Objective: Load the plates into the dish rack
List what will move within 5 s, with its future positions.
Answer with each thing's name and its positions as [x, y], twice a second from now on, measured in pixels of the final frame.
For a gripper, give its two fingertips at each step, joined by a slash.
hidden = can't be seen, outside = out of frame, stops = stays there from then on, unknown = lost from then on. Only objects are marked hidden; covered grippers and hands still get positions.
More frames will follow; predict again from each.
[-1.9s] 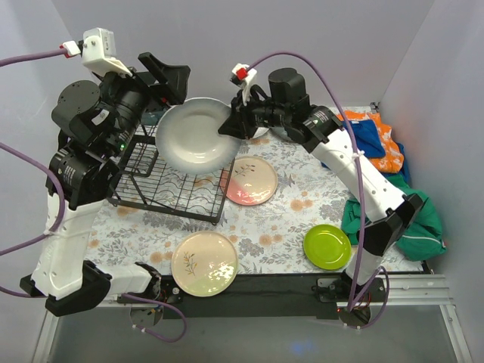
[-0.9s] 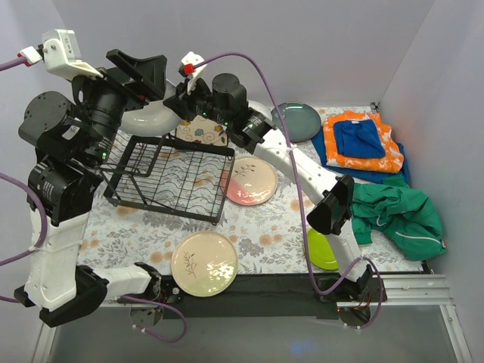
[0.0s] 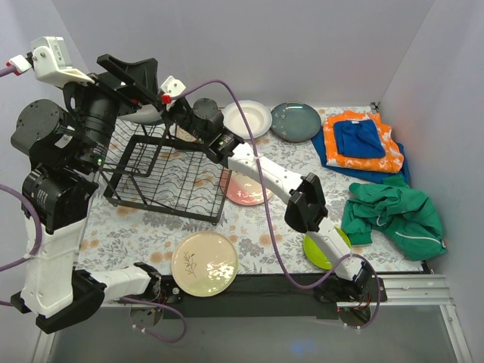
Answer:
plain pale grey plate: [131, 98] [130, 96] [128, 96] [127, 103] stops
robot's left gripper: [121, 69]/[153, 58] [126, 72]/[156, 61] [128, 76]/[158, 64] [124, 78]/[154, 65] [124, 78]/[154, 66] [125, 81]/[155, 68] [124, 81]/[154, 68] [122, 83]/[152, 71] [121, 84]/[151, 71] stops
robot's right gripper: [150, 97]/[152, 95] [152, 99]/[153, 97] [152, 99]/[154, 97] [149, 104]/[151, 103] [151, 112]/[153, 110] [150, 108]/[152, 107] [150, 105]/[152, 104] [150, 105]/[152, 104] [150, 102]/[152, 100] [153, 99]/[155, 98] [154, 99]/[156, 97]

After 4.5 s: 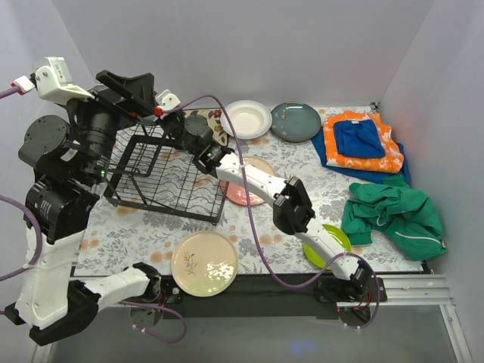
robot's left gripper: [120, 86]/[149, 73] [119, 86]/[149, 73] [118, 86]/[148, 73] [116, 87]/[146, 74] [114, 88]/[144, 74] [117, 89]/[146, 75] [120, 93]/[148, 80] [127, 98]/[154, 86] [186, 122]/[210, 115] [220, 149]/[240, 139] [216, 152]/[235, 139]
robot's right gripper: [153, 99]/[155, 98] [154, 99]/[156, 97] [154, 103]/[156, 102] [155, 106]/[156, 105] [153, 106]/[156, 104] [148, 102]/[155, 97] [147, 98]/[160, 88] [171, 125]/[187, 107] [263, 128]/[282, 108] [285, 136]/[297, 124] [265, 144]/[277, 148]

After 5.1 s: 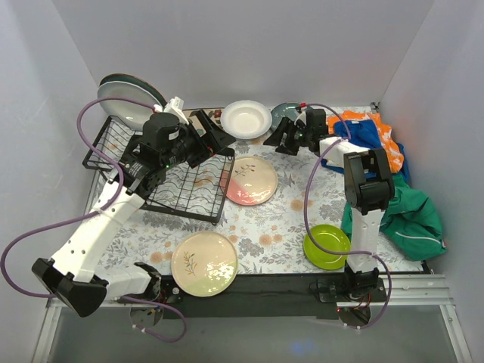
white deep plate with scalloped rim: [247, 119] [246, 119] [245, 118] [245, 118] [246, 118] [250, 121] [256, 128] [259, 137] [256, 141] [248, 150] [237, 165]
robot's left gripper: [214, 152]/[234, 138] [207, 147]/[226, 132] [206, 142]/[225, 126] [207, 141]/[226, 125] [207, 139]/[226, 123] [208, 139]/[227, 123] [219, 144]/[238, 130] [215, 141]/[234, 129] [216, 143]/[235, 135] [226, 150]/[228, 150] [211, 168]/[214, 167]
robot's right gripper: [264, 143]/[275, 150] [255, 136]/[262, 144] [255, 130]/[258, 134] [256, 131]/[256, 131] [256, 129]/[256, 129] [262, 131]/[262, 131] [273, 134]/[273, 134] [278, 150]/[278, 150] [278, 152]/[278, 152] [272, 158]/[272, 158] [255, 159]/[255, 155]

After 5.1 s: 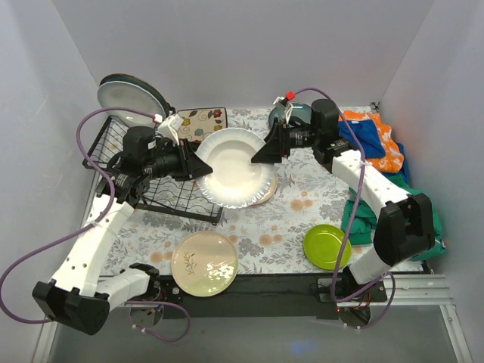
white deep plate with scalloped rim: [234, 168] [227, 170] [223, 171] [221, 171] [217, 172] [214, 171] [212, 171] [207, 148] [173, 119] [137, 121] [121, 107]
robot's left gripper: [210, 169]/[213, 169] [202, 171]/[205, 171] [199, 171]/[202, 171] [196, 172]/[199, 173] [191, 172]/[195, 172] [189, 171]/[193, 172] [188, 172]/[191, 172] [160, 143]/[182, 140] [89, 99]/[117, 90] [78, 92]/[108, 84] [72, 94]/[104, 87]
robot's right gripper: [250, 159]/[251, 154] [239, 169]/[242, 160] [235, 176]/[237, 168] [233, 170]/[234, 168] [235, 169]/[236, 163] [230, 165]/[231, 162] [228, 165]/[228, 164] [225, 144]/[226, 143] [192, 114]/[194, 113] [158, 113]/[159, 112] [144, 103]/[146, 102]

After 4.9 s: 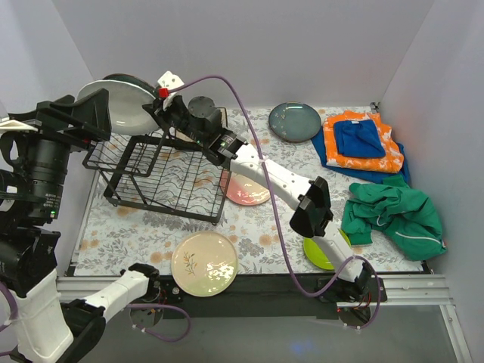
white deep plate with scalloped rim: [121, 107] [122, 107] [126, 106] [125, 106] [126, 108] [126, 111] stops
robot's left gripper: [72, 94]/[104, 87] [77, 96]/[111, 88] [79, 98]/[114, 90] [78, 100]/[112, 92] [78, 101]/[112, 92] [79, 101]/[114, 92] [75, 102]/[110, 92] [77, 104]/[111, 94] [75, 107]/[108, 97] [75, 110]/[106, 99] [73, 113]/[104, 102]
robot's right gripper: [145, 103]/[147, 101] [146, 102]/[148, 100] [149, 101]/[150, 100] [149, 100]/[151, 99] [150, 106]/[152, 104] [151, 107]/[152, 105] [151, 114]/[153, 113] [140, 115]/[151, 107] [138, 100]/[150, 92] [140, 104]/[155, 93] [137, 108]/[155, 94]

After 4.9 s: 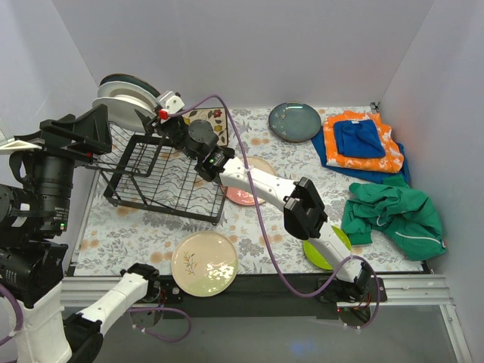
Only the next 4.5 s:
cream and yellow plate with sprig pattern: [204, 264] [204, 264] [204, 264] [204, 264] [204, 264] [204, 264] [204, 264] [204, 264] [202, 263] [217, 260]
robot's left gripper: [73, 113]/[104, 102] [76, 112]/[107, 101] [86, 107]/[117, 97] [97, 109]/[126, 99] [146, 125]/[171, 118] [186, 150]/[206, 145] [186, 165]/[205, 157] [176, 178]/[196, 169] [172, 180]/[193, 171] [179, 192]/[198, 181]
robot's right gripper: [137, 108]/[155, 94] [140, 110]/[157, 97] [151, 99]/[167, 88] [153, 114]/[169, 98] [224, 128]/[236, 108] [262, 222]/[257, 200] [248, 271]/[236, 263] [237, 282]/[227, 278] [229, 281]/[229, 281] [244, 276]/[244, 276]

